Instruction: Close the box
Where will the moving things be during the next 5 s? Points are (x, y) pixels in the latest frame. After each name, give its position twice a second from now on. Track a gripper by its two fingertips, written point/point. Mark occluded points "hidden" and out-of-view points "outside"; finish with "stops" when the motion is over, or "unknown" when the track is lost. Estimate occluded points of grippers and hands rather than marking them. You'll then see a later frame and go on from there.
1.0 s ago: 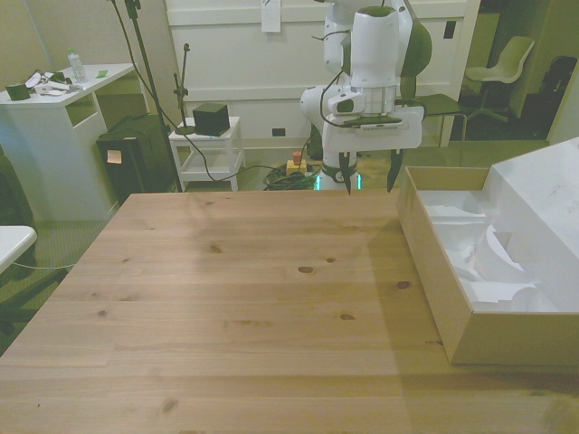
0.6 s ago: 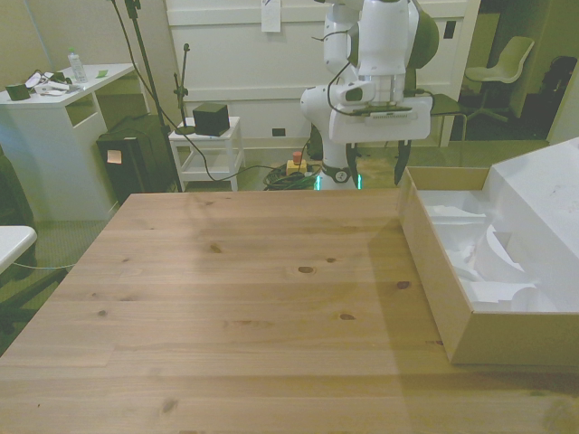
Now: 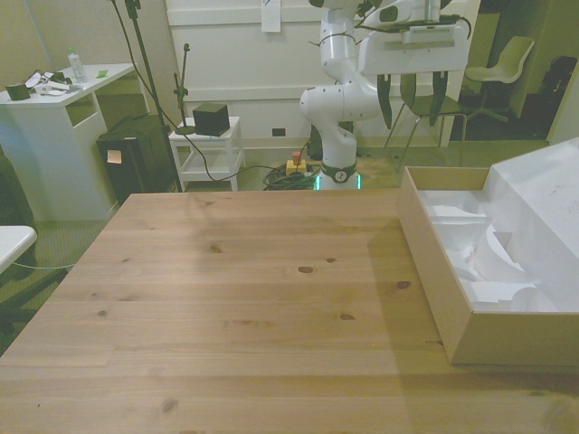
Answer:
brown cardboard box with hinged lid: (502, 255) (502, 255) (502, 255) (502, 255) (502, 255) (502, 255) (502, 254) (503, 251) (504, 242) (498, 245) (491, 257)
robot gripper: (390, 128)/(432, 126) (417, 90)/(457, 89) (483, 61)/(515, 64) outside outside outside outside outside (558, 166)/(571, 171) (478, 143)/(519, 147) (391, 153)/(430, 156)

